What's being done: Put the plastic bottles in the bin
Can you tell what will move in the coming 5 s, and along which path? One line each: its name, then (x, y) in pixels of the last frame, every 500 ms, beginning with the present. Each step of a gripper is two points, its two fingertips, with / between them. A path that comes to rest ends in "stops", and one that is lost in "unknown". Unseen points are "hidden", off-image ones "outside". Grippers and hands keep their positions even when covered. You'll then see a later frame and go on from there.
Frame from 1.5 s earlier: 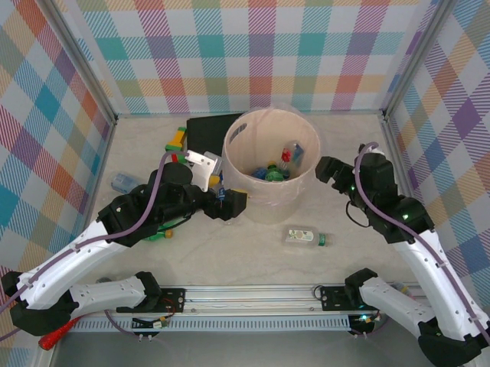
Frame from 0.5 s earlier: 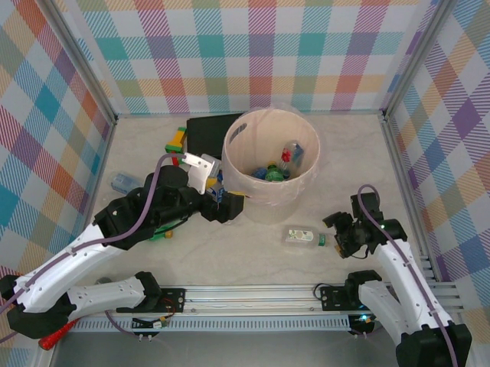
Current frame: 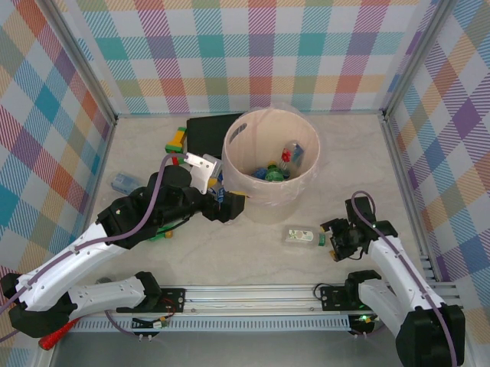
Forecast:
clear bottle with green cap: (305, 236) (309, 236) (313, 236) (327, 213) (341, 166) (331, 138) (305, 150) (296, 158) (292, 164) hidden hidden
robot's left gripper: (217, 180)/(243, 195) (217, 180)/(243, 195) (217, 180)/(243, 195) (212, 177)/(240, 190) (198, 171)/(227, 181) (193, 172)/(222, 181) (190, 172)/(219, 181) (186, 172)/(217, 178) (160, 179)/(192, 173) (131, 203)/(155, 182) (125, 229)/(140, 203)
robot's right gripper: (324, 232)/(331, 250) (321, 232)/(327, 249) (326, 232)/(329, 242) (348, 197)/(352, 206) (368, 141)/(376, 149) (328, 97)/(337, 99) (290, 121)/(301, 117) (283, 130)/(306, 121) (257, 134)/(280, 117) (240, 151)/(259, 130) (248, 156)/(267, 134)

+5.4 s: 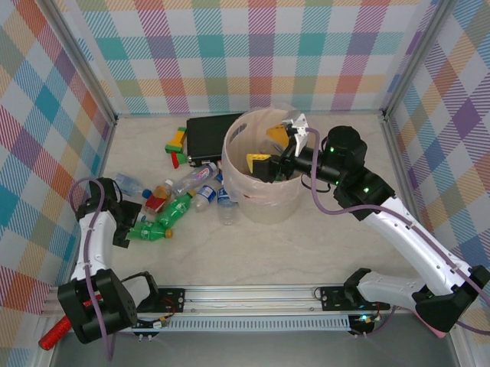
green bottle with yellow cap: (149, 232) (148, 233) (147, 235) (144, 227) (138, 205) (155, 171) (209, 122) (251, 119) (263, 134) (262, 155) (260, 171)
robot's left gripper: (127, 239)/(135, 215) (132, 242)/(139, 223) (133, 245)/(140, 226) (130, 240)/(135, 225) (110, 214)/(115, 197) (131, 170)/(140, 156) (196, 117)/(215, 115) (244, 107)/(263, 112) (251, 109)/(280, 118) (222, 109)/(257, 114) (155, 136)/(188, 128)
robot's right gripper: (248, 156)/(267, 134) (247, 155)/(266, 133) (247, 155)/(266, 133) (247, 155)/(265, 132) (244, 153)/(262, 134) (251, 158)/(270, 139) (265, 162)/(286, 144) (276, 167)/(299, 151) (276, 169)/(299, 153) (271, 169)/(294, 154) (258, 168)/(279, 152)

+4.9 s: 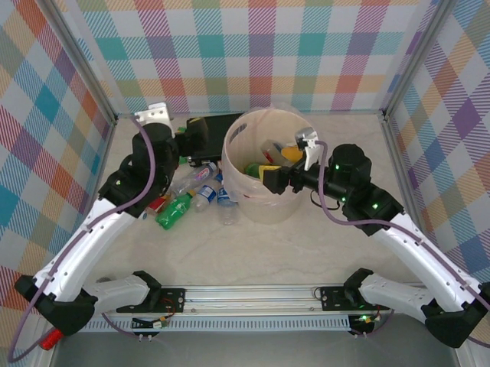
clear bottle with white cap: (126, 209) (126, 209) (126, 209) (126, 209) (126, 208) (126, 206) (122, 202) (122, 190) (146, 164) (199, 144) (240, 129)
robot's left gripper: (163, 128)/(197, 121) (123, 178)/(149, 161) (109, 211)/(123, 188) (105, 217)/(113, 195) (105, 216)/(112, 194) (110, 218)/(116, 200) (106, 212)/(110, 197) (92, 199)/(96, 184) (117, 149)/(128, 136) (183, 116)/(202, 112) (231, 99)/(251, 103)
robot's right gripper: (261, 168)/(281, 153) (252, 168)/(272, 151) (248, 168)/(267, 150) (251, 170)/(270, 150) (252, 170)/(271, 150) (253, 170)/(272, 150) (254, 170)/(273, 150) (254, 171)/(273, 152) (253, 172)/(272, 153) (255, 172)/(275, 154) (269, 172)/(292, 156)

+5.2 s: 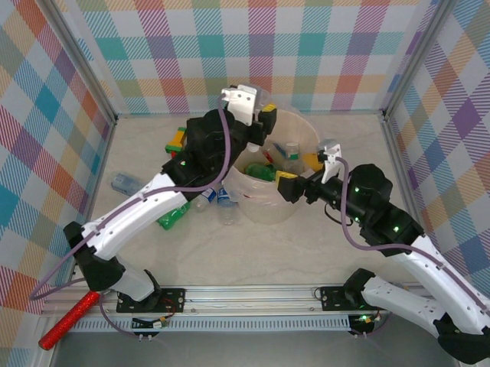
clear bottle with white cap: (256, 122) (282, 128) (275, 159) stops
pale blue bottle with blue cap: (130, 186) (130, 186) (130, 186) (130, 186) (130, 186) hidden (130, 186) (130, 186) (130, 186) (133, 178) (139, 159)
robot's left gripper: (251, 99)/(271, 105) (280, 108)/(299, 116) (272, 101)/(304, 111) (221, 102)/(256, 103) (163, 137)/(194, 129) (132, 166)/(158, 150) (118, 194)/(135, 171) (110, 193)/(123, 171) (113, 195)/(126, 176) (120, 190)/(126, 179) (106, 172)/(112, 159)
robot's right gripper: (278, 173)/(302, 158) (293, 174)/(320, 160) (292, 175)/(319, 162) (278, 178)/(303, 163) (262, 176)/(284, 161) (249, 179)/(268, 160) (251, 180)/(269, 160) (251, 182)/(270, 161) (245, 185)/(263, 165) stops

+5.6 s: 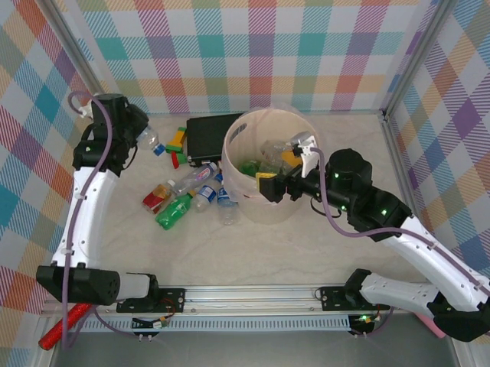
clear bottle with white cap: (272, 159) (271, 161) (271, 162) (268, 163) (265, 164) stops
pale blue bottle with blue cap: (146, 137) (203, 129) (260, 120) (288, 145) (291, 168) stops
robot's left gripper: (124, 127)/(135, 115) (199, 100)/(218, 99) (265, 103)/(282, 108) (281, 104)/(307, 112) (265, 103)/(299, 112) (194, 117)/(228, 117) (148, 170)/(177, 161) (155, 201)/(180, 189) (158, 213)/(182, 201) (168, 220)/(188, 208) (173, 226)/(193, 218)
robot's right gripper: (258, 175)/(281, 156) (272, 171)/(299, 156) (290, 171)/(319, 159) (297, 173)/(327, 161) (294, 174)/(323, 162) (274, 179)/(300, 164) (267, 181)/(292, 164) stops

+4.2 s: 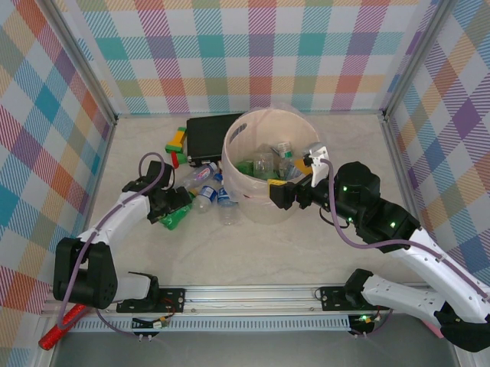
green bottle with yellow cap: (178, 211) (183, 211) (184, 210) (185, 209) (186, 191) (198, 147) (225, 157) (252, 168) (271, 174) (276, 174) (276, 174)
robot's left gripper: (161, 214)/(183, 202) (170, 221)/(189, 210) (175, 224)/(194, 217) (175, 223)/(191, 219) (174, 209)/(190, 205) (186, 170)/(205, 169) (236, 149)/(255, 154) (247, 147)/(275, 155) (215, 136)/(248, 140) (165, 152)/(194, 143) (164, 169)/(187, 155)
robot's right gripper: (269, 181)/(294, 164) (267, 181)/(291, 164) (267, 181)/(292, 164) (267, 181)/(292, 164) (267, 181)/(292, 164) (269, 181)/(293, 161) (273, 180)/(297, 160) (277, 181)/(302, 161) (272, 182)/(296, 162) (258, 185)/(280, 164) (254, 187)/(274, 166)

